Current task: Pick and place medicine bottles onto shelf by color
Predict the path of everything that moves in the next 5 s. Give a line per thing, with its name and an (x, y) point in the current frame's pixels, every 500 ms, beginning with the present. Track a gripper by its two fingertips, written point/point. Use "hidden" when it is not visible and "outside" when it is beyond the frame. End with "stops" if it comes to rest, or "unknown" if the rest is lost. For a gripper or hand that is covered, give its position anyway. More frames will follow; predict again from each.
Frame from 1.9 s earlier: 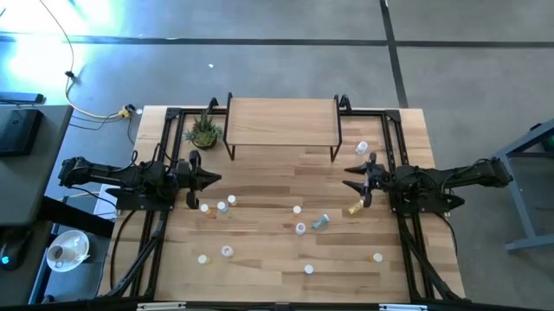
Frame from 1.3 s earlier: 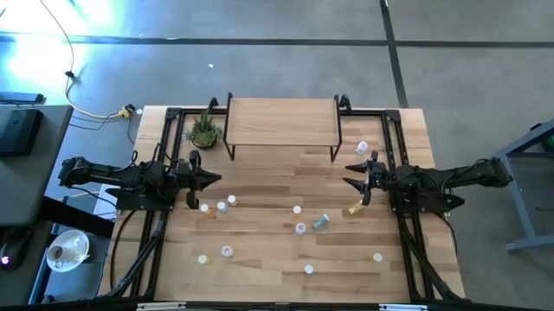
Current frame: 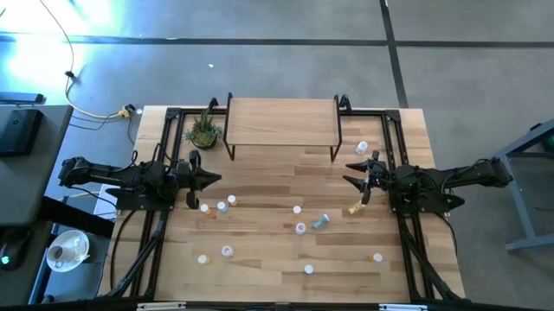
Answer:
robot's right gripper: (342, 176)/(345, 166) (342, 175)/(345, 167) (342, 175)/(345, 167) (343, 172)/(345, 163) (348, 163)/(350, 154) (337, 174)/(338, 163) (324, 188)/(324, 178) (312, 203)/(310, 191) (299, 210)/(298, 199) (298, 213)/(297, 203) (297, 216)/(296, 206)

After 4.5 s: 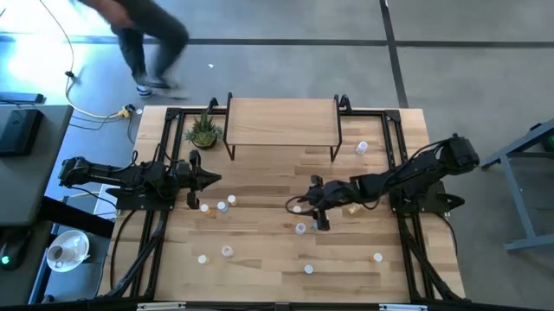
orange bottle with white cap: (297, 212) (297, 212) (297, 212) (297, 212) (298, 185) (314, 124) (326, 93) (321, 101) (320, 106) stops
robot's right gripper: (298, 213)/(297, 203) (297, 216)/(296, 206) (295, 215)/(295, 207) (295, 214)/(294, 208) (297, 185)/(297, 179) (314, 121)/(317, 116) (324, 92)/(328, 88) (318, 100)/(322, 97) (318, 107)/(322, 104) stops

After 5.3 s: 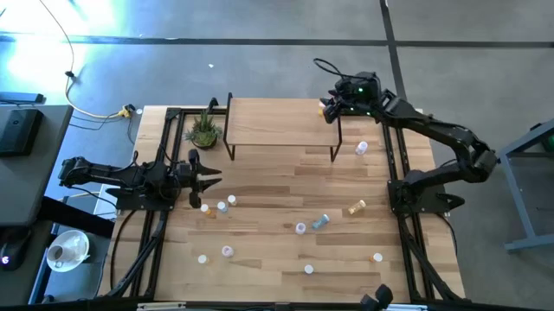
robot's left gripper: (222, 173)/(222, 179) (221, 171)/(221, 181) (216, 163)/(216, 174) (217, 158)/(219, 168) (225, 170)/(227, 179) (231, 181)/(233, 189) (234, 184)/(238, 194) (234, 188)/(238, 198) (233, 193)/(237, 202) stops
robot's right gripper: (321, 100)/(328, 93) (327, 109)/(334, 100) (329, 124)/(335, 114) (326, 135)/(332, 126) stops

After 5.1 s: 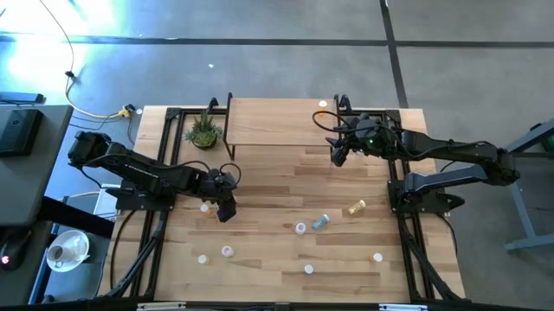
yellow bottle with white cap: (233, 200) (233, 200) (241, 186) (241, 131) (229, 94) hidden hidden hidden hidden hidden (247, 107)
robot's left gripper: (232, 194)/(236, 203) (233, 196)/(235, 201) (243, 179)/(245, 185) (241, 123)/(244, 129) (224, 84)/(229, 89) (232, 81)/(237, 85) (245, 98)/(249, 101) (245, 103)/(249, 107) (245, 104)/(250, 108) (244, 103)/(251, 109) (243, 90)/(249, 97)

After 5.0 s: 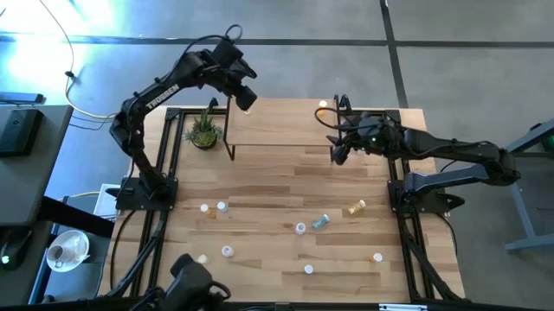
white medicine bottle: (300, 229) (300, 229) (300, 229) (300, 229) (300, 229) (300, 229) (300, 229) (300, 229) (297, 218) (294, 206) (291, 152)
robot's left gripper: (243, 90)/(249, 97) (230, 95)/(236, 103) (240, 125)/(244, 133) (250, 149)/(252, 158) (253, 165)/(255, 174) stops
robot's right gripper: (327, 136)/(334, 128) (325, 143)/(331, 134) (321, 162)/(325, 152) (317, 168)/(320, 158) (312, 197)/(312, 185) (305, 222)/(302, 210) (301, 232)/(299, 221) (301, 235)/(298, 224) (299, 232)/(297, 225) (291, 210)/(290, 203) (290, 154)/(291, 146)

